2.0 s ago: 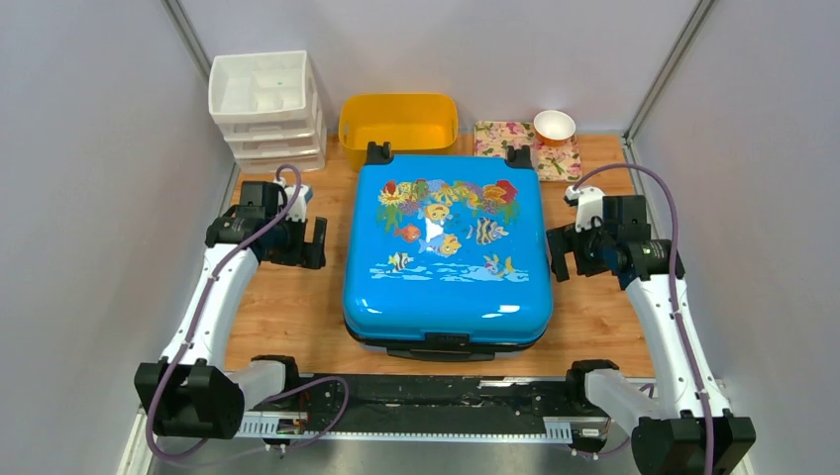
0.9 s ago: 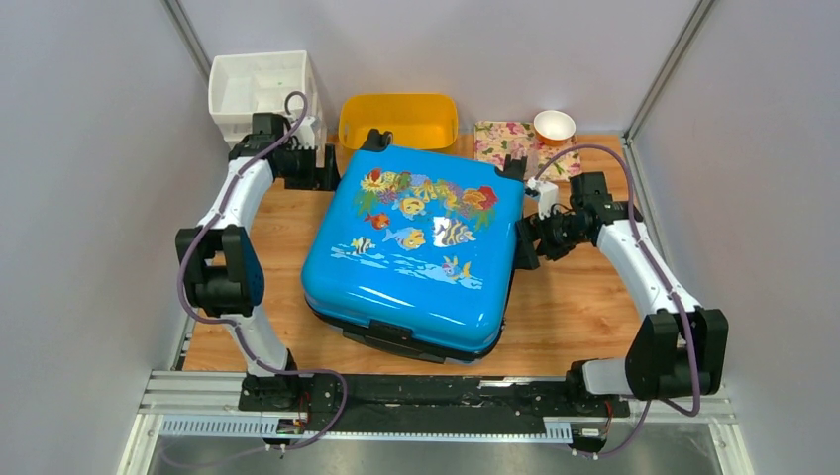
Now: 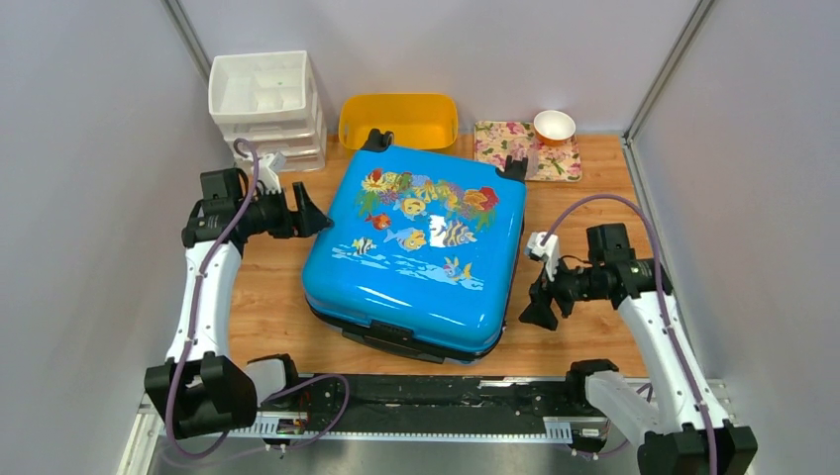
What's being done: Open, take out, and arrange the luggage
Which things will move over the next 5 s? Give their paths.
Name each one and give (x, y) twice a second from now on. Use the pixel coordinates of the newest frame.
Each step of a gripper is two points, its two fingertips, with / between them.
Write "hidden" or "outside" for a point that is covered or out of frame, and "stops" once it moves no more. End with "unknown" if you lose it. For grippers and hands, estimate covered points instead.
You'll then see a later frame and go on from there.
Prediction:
blue fish-print suitcase: (415, 251) (402, 245) (370, 243) (364, 243) (364, 243) (372, 253) (405, 261) (426, 253) (443, 241) (444, 228) (445, 227)
robot's left gripper: (308, 223)/(332, 222) (269, 241)/(285, 220) (244, 246)/(256, 222) (257, 230)/(265, 209) (255, 232)/(265, 212) (262, 233)/(271, 213) (320, 193)/(333, 180) (289, 262)/(300, 245) (333, 235)/(348, 223) (332, 192)/(345, 183) (328, 281)/(336, 274)
robot's right gripper: (519, 319)/(529, 293) (480, 332)/(486, 307) (424, 329)/(427, 298) (492, 156)/(513, 149) (466, 147)/(484, 154) (475, 185)/(479, 187) (547, 237)/(555, 246) (537, 249)/(554, 249) (543, 262)/(563, 258) (547, 245)/(570, 237) (485, 286)/(492, 259)

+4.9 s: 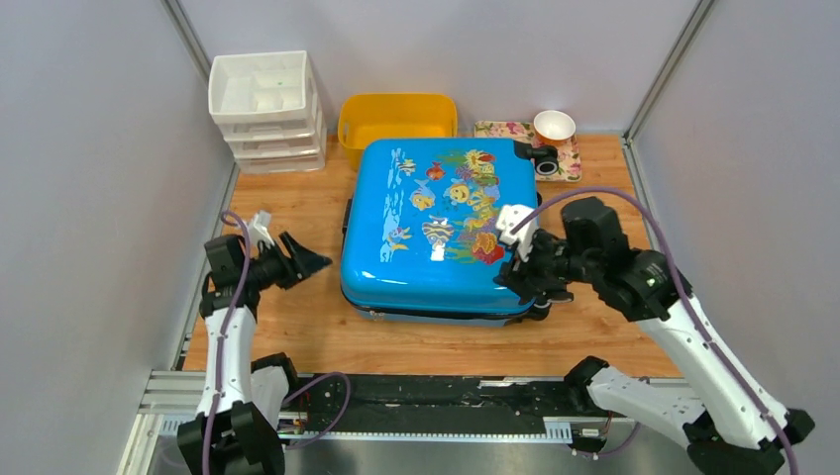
robot's left gripper: (319, 266)/(330, 259) (347, 269)/(353, 264) (331, 264)/(341, 260) (351, 288)/(358, 292) (363, 297)/(370, 305) (371, 304)/(379, 312) (368, 291)/(378, 299) (373, 289)/(382, 296) (373, 288)/(378, 291) (371, 288)/(371, 288) (351, 282)/(351, 282)
robot's right gripper: (495, 278)/(506, 249) (417, 317)/(416, 308) (390, 282)/(391, 281) (375, 266)/(375, 264) (442, 204)/(446, 200) (466, 212)/(470, 209) (472, 214)/(477, 211) (477, 213)/(482, 210) (478, 213)/(483, 211) (481, 217)/(485, 215) (485, 218)/(488, 216)

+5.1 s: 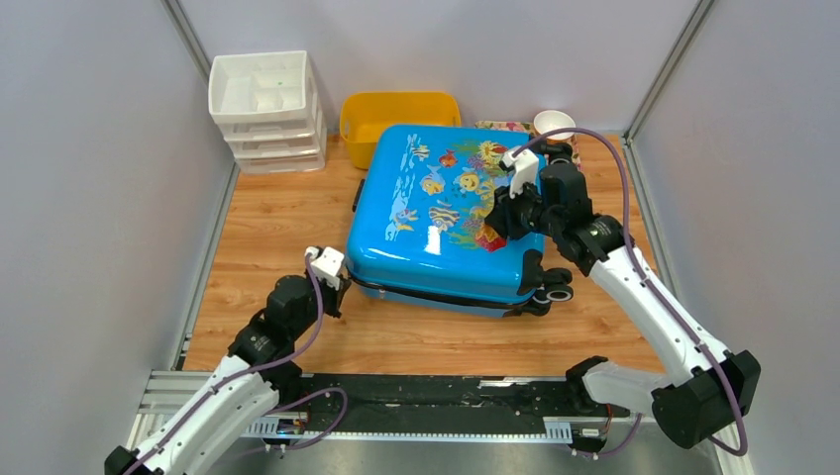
blue fish-print suitcase: (450, 218) (450, 218) (450, 218) (458, 220) (472, 225) (483, 227) (482, 222) (485, 222) (488, 226) (489, 223) (490, 218)
robot's left gripper: (347, 280)/(347, 280) (344, 273)/(344, 273) (344, 261)/(344, 261) (349, 252)/(349, 252) (377, 279)/(377, 279) (389, 294)/(389, 294) (381, 279)/(381, 279) (383, 266)/(383, 266) (385, 275)/(385, 275) (381, 241)/(381, 241) (385, 207)/(385, 207)
robot's right gripper: (487, 220)/(494, 216) (523, 277)/(541, 253) (552, 313)/(563, 295) (588, 300)/(588, 300) (599, 241)/(621, 227) (494, 214)/(509, 199) (483, 238)/(497, 222) (481, 244)/(496, 223) (470, 229)/(484, 214) (472, 232)/(485, 218) (475, 238)/(488, 222)

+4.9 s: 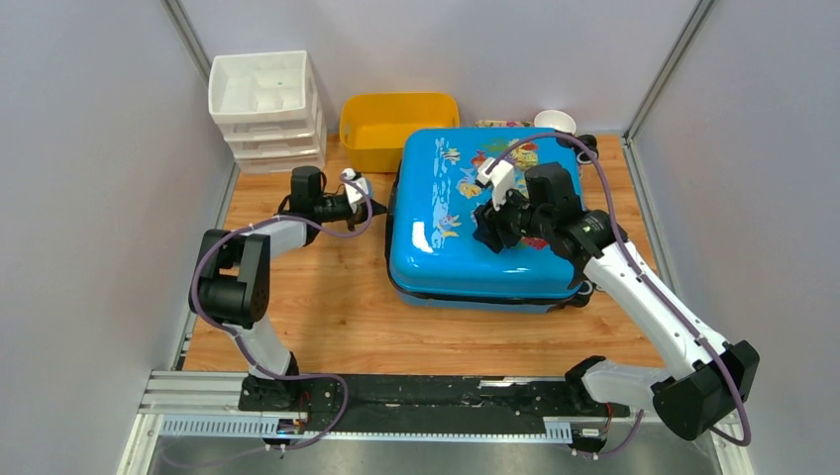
blue fish-print suitcase: (490, 218) (490, 218) (490, 218) (490, 218) (490, 218) (490, 218) (490, 218) (492, 233) (492, 257) stops
robot's left gripper: (385, 210)/(385, 210) (385, 216)/(385, 216) (386, 220)/(386, 220) (386, 225)/(386, 225) (383, 252)/(383, 252) (363, 251)/(366, 265) (362, 247)/(366, 268) (353, 244)/(358, 264) (358, 265)/(362, 291) (372, 288)/(376, 313) (384, 284)/(388, 306)
robot's right gripper: (475, 237)/(487, 222) (483, 171)/(505, 158) (482, 113)/(497, 106) (483, 106)/(496, 98) (421, 135)/(426, 125) (422, 128)/(431, 116) (479, 108)/(491, 97) (459, 127)/(464, 116) (420, 166)/(423, 155) (422, 168)/(428, 152) (423, 167)/(431, 151)

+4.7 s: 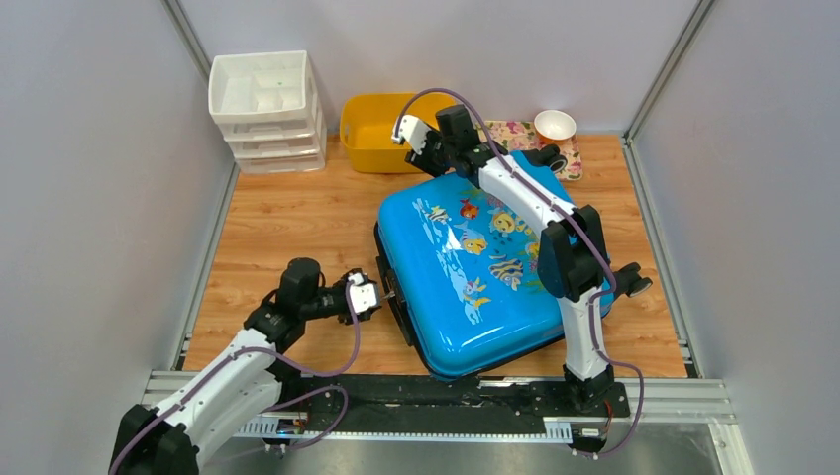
robot's left gripper: (377, 284)/(381, 306) (388, 288)/(391, 307) (386, 284)/(388, 300) (389, 285)/(389, 287) (385, 288)/(385, 288) (377, 276)/(377, 276) (376, 264)/(376, 264) (367, 251)/(367, 251) (366, 234)/(366, 234) (368, 248)/(368, 248) (367, 260)/(367, 260)
robot's right gripper: (423, 167)/(430, 151) (423, 167)/(431, 151) (423, 167)/(431, 151) (423, 167)/(431, 151) (424, 166)/(429, 153) (417, 166)/(418, 161) (417, 167)/(417, 162) (415, 178)/(415, 173) (414, 211)/(413, 202) (500, 163)/(519, 156) (470, 207)/(483, 192)

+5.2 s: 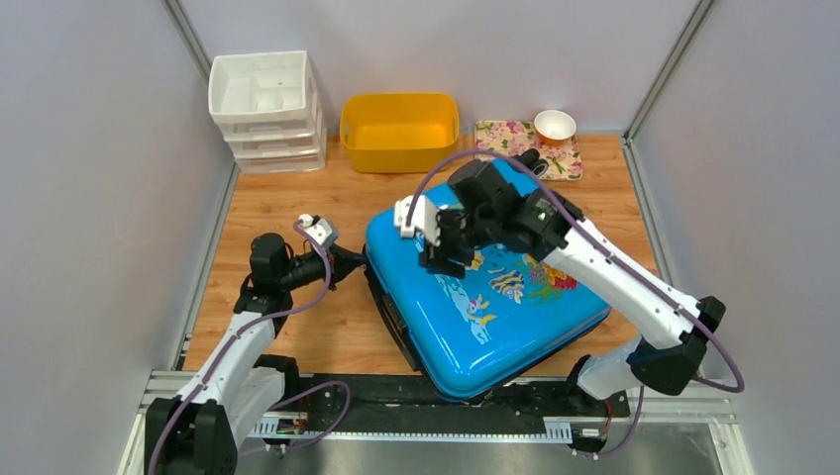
blue fish-print suitcase: (490, 277) (490, 277) (490, 276) (491, 274) (504, 270) (508, 269) stops
robot's left gripper: (364, 258)/(364, 258) (360, 257)/(360, 257) (359, 257)/(359, 257) (358, 255)/(358, 255) (344, 257)/(355, 268) (363, 267)/(371, 286) (377, 267)/(383, 285) (382, 275)/(383, 275) (379, 273)/(379, 273) (368, 261)/(368, 261) (379, 274)/(381, 287)
robot's right gripper: (432, 267)/(433, 240) (391, 316)/(382, 287) (389, 330)/(374, 307) (393, 315)/(377, 296) (416, 319)/(401, 300) (424, 319)/(410, 300) (425, 321)/(412, 302) (426, 322)/(413, 303) stops

